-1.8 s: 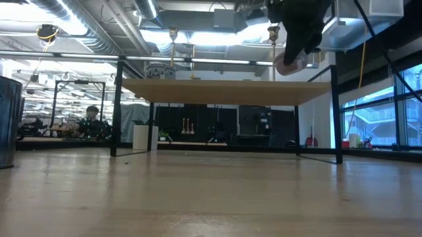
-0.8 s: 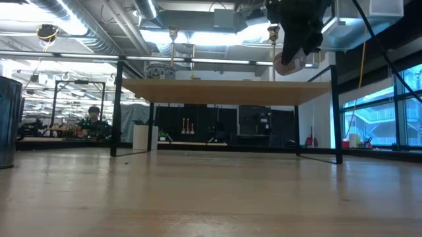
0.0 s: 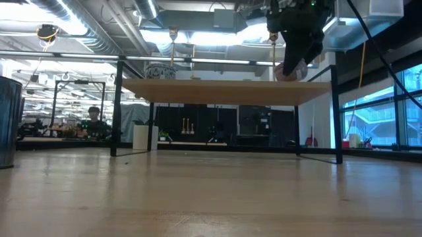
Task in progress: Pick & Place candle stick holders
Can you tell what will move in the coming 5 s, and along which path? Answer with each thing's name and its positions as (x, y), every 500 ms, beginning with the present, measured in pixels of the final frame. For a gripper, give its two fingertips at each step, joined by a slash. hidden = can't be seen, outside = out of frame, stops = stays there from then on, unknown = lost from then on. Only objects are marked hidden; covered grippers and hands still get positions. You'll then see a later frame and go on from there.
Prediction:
robot's right gripper: (285, 75)/(291, 79) (285, 76)/(290, 79) (287, 76)/(291, 79) (287, 75)/(292, 80) (277, 73)/(284, 77) (258, 63)/(266, 68) (242, 20)/(244, 47) (293, 49)/(292, 55) (313, 44)/(313, 44) (306, 64)/(306, 64) (309, 69)/(309, 69)

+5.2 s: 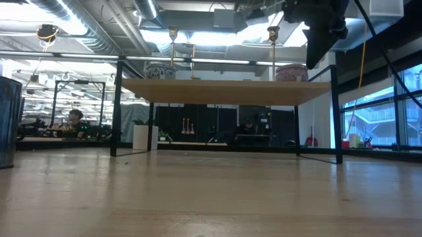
robot's right gripper: (309, 69)/(309, 69) (307, 69)/(307, 69) (305, 69)/(305, 69) (305, 69)/(305, 69) (305, 16)/(305, 16) outside outside outside outside outside outside

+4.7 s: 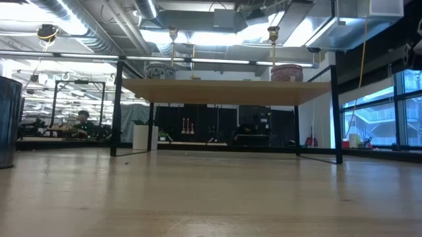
tall shiny floral candle tin: (4, 122) (4, 122) (4, 122) (4, 122) (4, 122) (4, 122) (4, 122) (4, 122) (4, 122) (9, 122) (17, 122)
robot's left gripper: outside outside outside outside (60, 34)/(60, 34) (22, 9)/(22, 9) outside outside outside outside outside

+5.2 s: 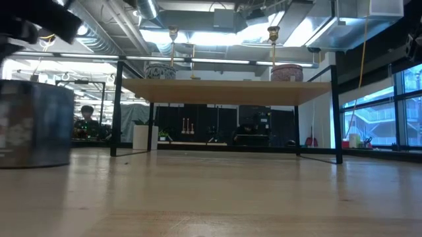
tall shiny floral candle tin: (33, 124) (69, 126) stops
robot's left gripper: outside (31, 104)/(31, 104) (50, 43)/(50, 43) (51, 63)/(54, 61) (81, 70)/(90, 57) (88, 71)/(100, 59) (84, 71)/(98, 59) (87, 72)/(101, 59) (72, 93)/(82, 94) (73, 98)/(83, 103) (56, 129)/(65, 136)

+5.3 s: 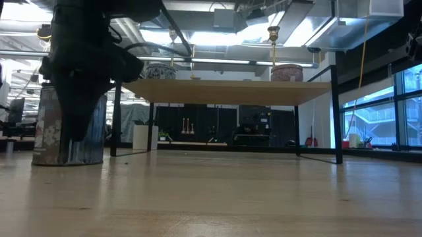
tall shiny floral candle tin: (69, 126) (72, 126) (71, 125) (75, 122) (80, 118) (154, 33) (209, 16) (216, 33) (221, 47) (220, 53) (219, 57)
robot's left gripper: (65, 134)/(74, 141) (74, 134)/(86, 141) (65, 142)/(70, 146) (63, 154)/(70, 158) (65, 149)/(76, 150) (142, 68)/(171, 41) (193, 40)/(223, 21) (206, 64)/(234, 52) (209, 69)/(236, 58) (206, 73)/(232, 64) (202, 82)/(227, 75)

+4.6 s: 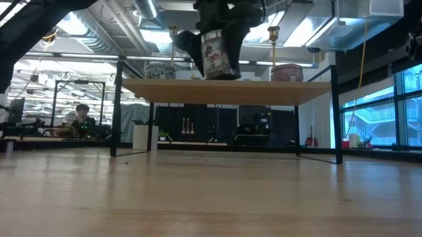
robot's left gripper: (206, 76)/(232, 67) (202, 82)/(227, 75) (203, 79)/(230, 71) (200, 74)/(227, 64) (201, 62)/(228, 48) (199, 45)/(224, 25) (209, 27)/(211, 9) (210, 35)/(204, 26) (205, 47)/(199, 42) (204, 46)/(203, 41) (212, 45)/(214, 40)

